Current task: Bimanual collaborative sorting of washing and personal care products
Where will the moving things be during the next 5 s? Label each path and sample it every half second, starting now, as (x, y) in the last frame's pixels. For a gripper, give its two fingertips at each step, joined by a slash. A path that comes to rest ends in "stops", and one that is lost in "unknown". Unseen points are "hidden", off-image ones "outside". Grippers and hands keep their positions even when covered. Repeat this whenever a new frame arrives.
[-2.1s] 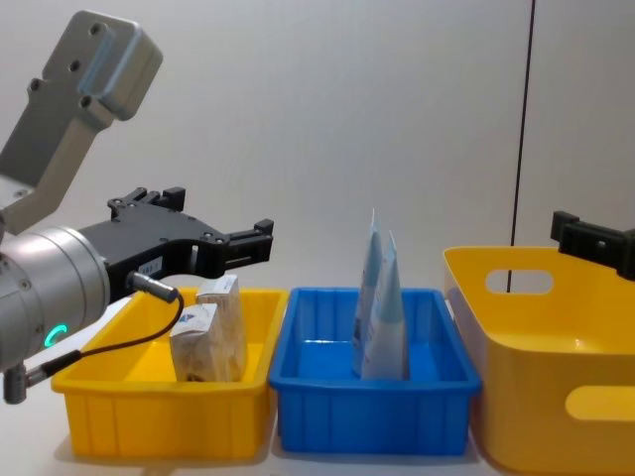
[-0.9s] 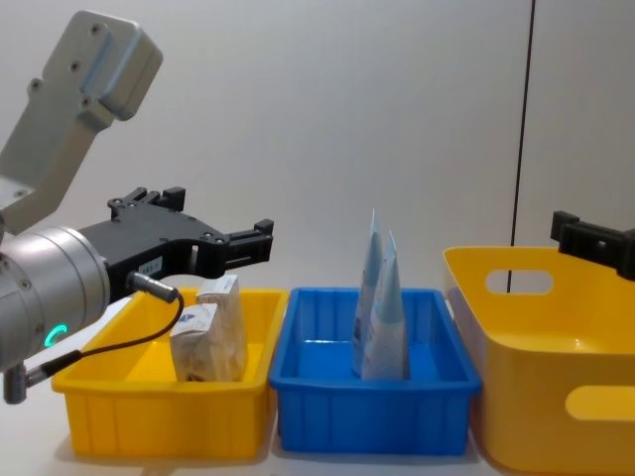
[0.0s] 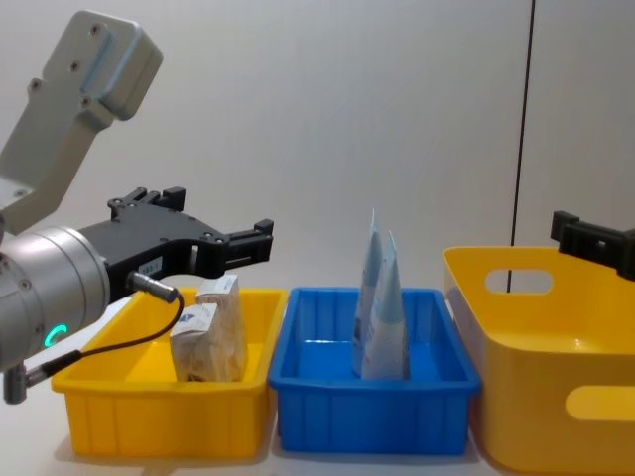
left gripper: (178, 195)/(267, 230) (178, 195)/(267, 230) (177, 204)/(265, 238) (159, 252)/(249, 281) (137, 298)/(229, 320) (133, 318)/(223, 333) (135, 319)/(222, 332) (138, 320)/(221, 330) (149, 322)/(229, 331) (164, 324)/(231, 332) (181, 325)/(222, 332)

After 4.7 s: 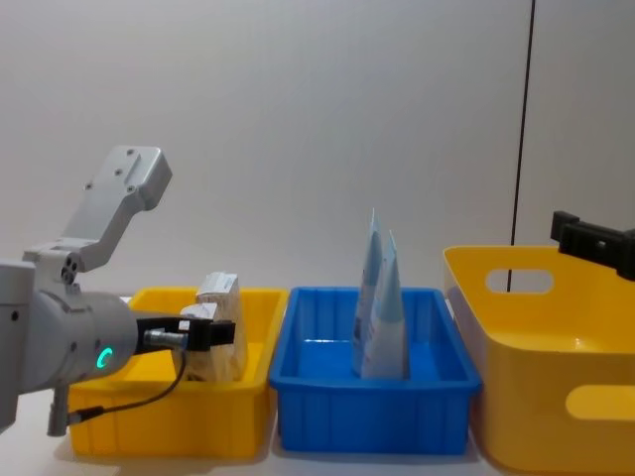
white leaf-patterned carton: (202, 356) (201, 353) (201, 351) (215, 311) (236, 226) (270, 179) (309, 162) (342, 162) (368, 167) (371, 173) (370, 174)
left gripper: (170, 324)/(229, 332) (189, 326)/(217, 331) (189, 325)/(217, 330) (196, 270)/(225, 276) (217, 180)/(246, 191) (251, 127)/(278, 142) (287, 101)/(316, 120) (317, 90)/(344, 115) (342, 83)/(364, 113) (344, 84)/(362, 116) (344, 84)/(360, 117)

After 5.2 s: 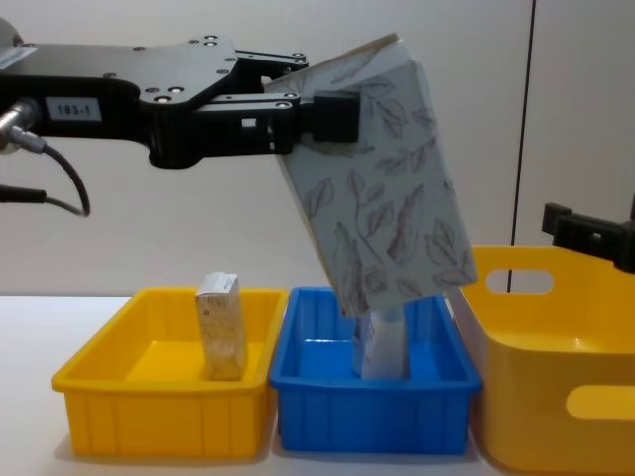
right gripper: (547, 218)/(633, 205) (540, 198)/(616, 183) (546, 177)/(601, 158) (561, 161)/(585, 138) (586, 154)/(562, 127) (578, 165)/(509, 118) (536, 173)/(466, 106) (574, 123)/(500, 62) (550, 101)/(503, 52) (491, 120)/(477, 81) (448, 149)/(447, 109)

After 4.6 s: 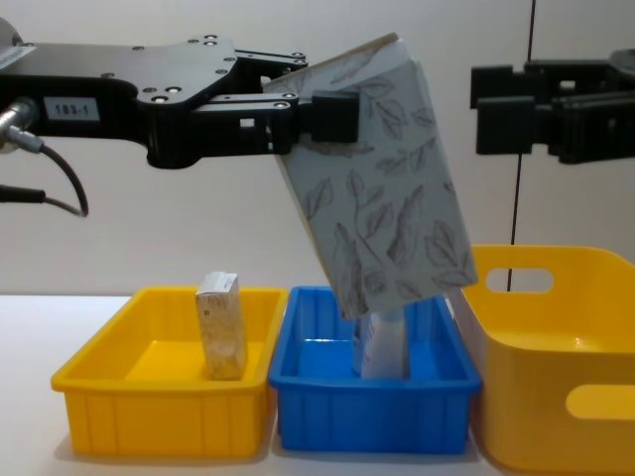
white leaf-patterned carton: (370, 175) (370, 175) (370, 175) (371, 177) (373, 179) (377, 187) (406, 192) (450, 186) (498, 168) (546, 139) (589, 115)
left gripper: (343, 84)/(358, 117) (343, 84)/(358, 117) (343, 84)/(358, 117) (343, 84)/(358, 117) (343, 84)/(358, 117) (355, 76)/(359, 127) (342, 56)/(343, 117) (306, 26)/(320, 78) (269, 19)/(306, 52) (256, 66)/(310, 78) (263, 117)/(322, 119)
right gripper: (478, 126)/(471, 88) (441, 155)/(442, 114) (403, 184)/(412, 140) (389, 199)/(403, 159) (376, 213)/(394, 178) (373, 222)/(394, 189) (400, 224)/(421, 191) (443, 216)/(464, 188) (487, 194)/(513, 172) (529, 162)/(560, 146) (569, 134)/(604, 125)

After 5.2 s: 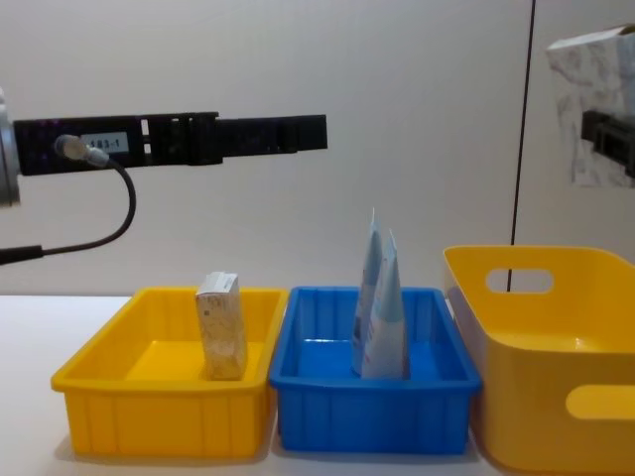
white leaf-patterned carton: (604, 108) (603, 151) (598, 190) (575, 242) (541, 368) (536, 370) stops
left gripper: (267, 132)/(326, 132) (269, 140)/(329, 139) (270, 146)/(330, 144) stops
right gripper: (584, 126)/(620, 119) (580, 167)/(616, 163) (574, 204)/(609, 203) (559, 227)/(599, 224) (543, 235)/(611, 229) (520, 236)/(601, 228) (455, 234)/(537, 227) (418, 238)/(497, 232) (391, 244)/(467, 237) (364, 249)/(436, 243) (361, 261)/(421, 256)

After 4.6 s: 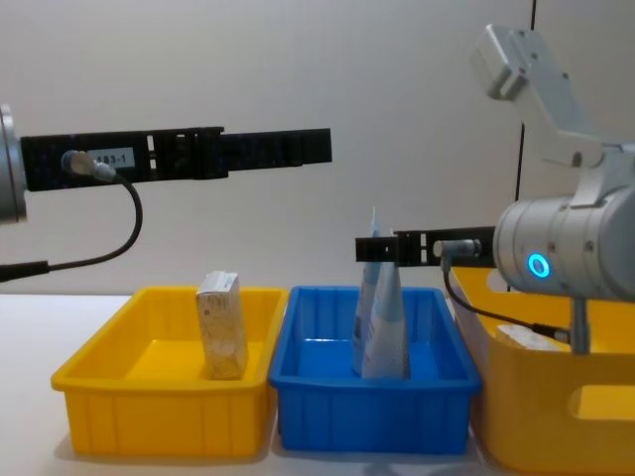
white and light blue tube: (385, 327) (386, 327) (386, 327) (387, 326) (384, 297) (381, 267) (423, 217) (477, 161) (531, 106) (541, 116) (528, 202)
right gripper: (358, 250)/(430, 244) (362, 264)/(419, 259) (366, 278)/(408, 273) (370, 292)/(398, 288) (376, 260)/(401, 257) (381, 229)/(403, 226) (428, 176)/(449, 172) (486, 117)/(506, 111) (543, 57)/(563, 51) (552, 69)/(572, 62) (535, 88)/(574, 82)

